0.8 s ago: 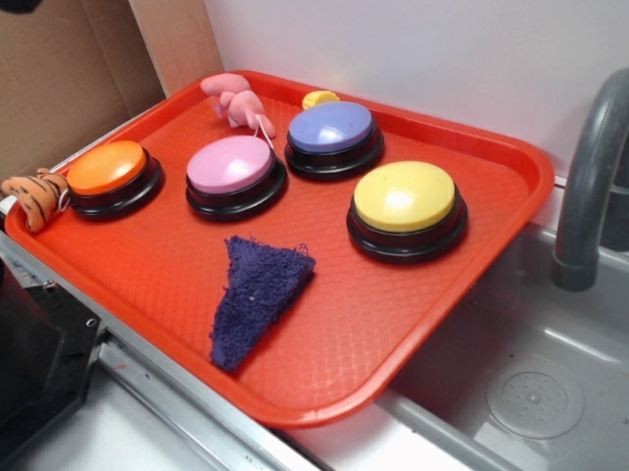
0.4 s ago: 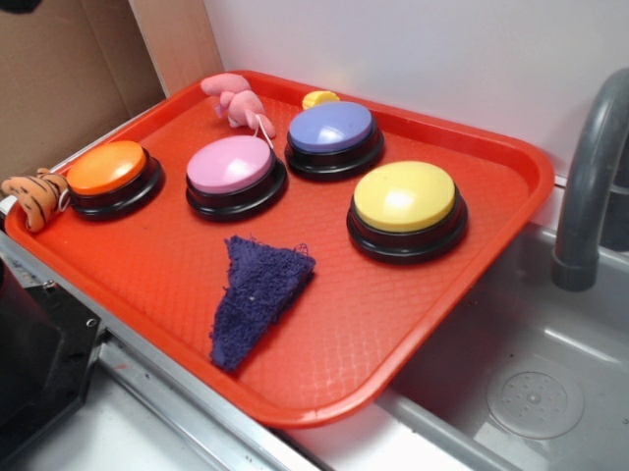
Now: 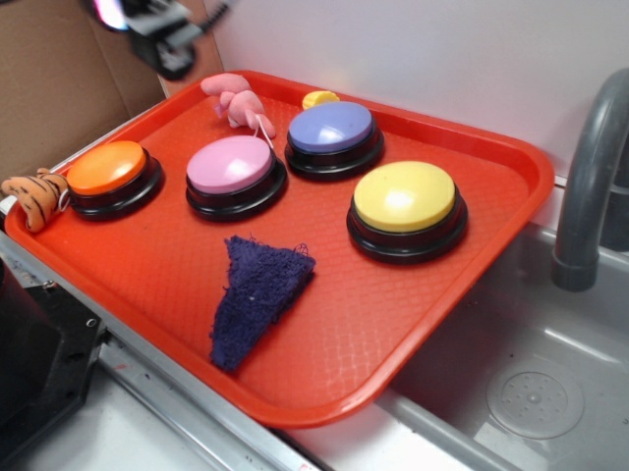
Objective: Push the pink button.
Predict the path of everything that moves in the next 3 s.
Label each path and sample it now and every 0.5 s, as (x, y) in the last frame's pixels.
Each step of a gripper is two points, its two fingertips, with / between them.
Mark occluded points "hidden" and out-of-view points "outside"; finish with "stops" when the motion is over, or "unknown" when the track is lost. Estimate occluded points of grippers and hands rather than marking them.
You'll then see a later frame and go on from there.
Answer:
pink button: (236, 179) (236, 179) (217, 189) (180, 210) stops
robot's right gripper: (118, 34)/(166, 69) (205, 108)/(245, 146) (219, 143)/(258, 176) (223, 157)/(260, 190) (170, 86)/(209, 120) (127, 71)/(167, 103) (98, 58)/(143, 91)

